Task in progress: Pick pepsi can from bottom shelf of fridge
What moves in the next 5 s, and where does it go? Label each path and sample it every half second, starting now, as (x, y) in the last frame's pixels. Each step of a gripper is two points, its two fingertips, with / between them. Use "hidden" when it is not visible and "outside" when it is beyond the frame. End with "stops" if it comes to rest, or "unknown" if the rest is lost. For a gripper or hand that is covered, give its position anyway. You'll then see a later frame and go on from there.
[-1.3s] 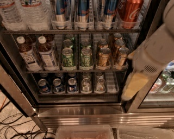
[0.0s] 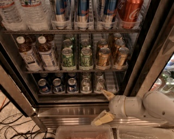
robot gripper: (101, 90)/(92, 124) (98, 91)/(88, 124) (94, 91)/(83, 124) (83, 94)/(67, 127) (73, 92)/(52, 124) (69, 90)/(44, 118) (71, 91)/(45, 117) (78, 94)/(52, 117) (84, 96)/(57, 117) (86, 96)/(61, 115) (84, 94)/(60, 113)

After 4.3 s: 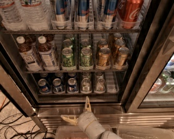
robot gripper: (87, 97)/(61, 116) (84, 94)/(60, 114) (82, 92)/(59, 112) (78, 93)/(54, 111) (74, 93)/(49, 110) (71, 94)/(46, 108) (68, 93)/(48, 105) (63, 95)/(54, 100) (63, 94)/(53, 100) (64, 90)/(53, 97) (65, 87)/(52, 93)

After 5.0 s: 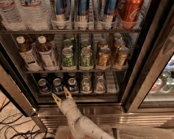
blue Pepsi can: (58, 86) (58, 86) (58, 86) (58, 85) (58, 85) (58, 85) (56, 85) (55, 87) (55, 93) (58, 97) (58, 102)
robot gripper: (65, 87)/(52, 93) (64, 84)/(52, 90) (64, 81)/(52, 87) (63, 80)/(51, 86) (63, 80)/(51, 86) (63, 80)/(51, 86) (61, 79)/(49, 86) (59, 81)/(47, 90) (58, 86)/(47, 96) (61, 90)/(50, 102) (60, 93)/(51, 108)

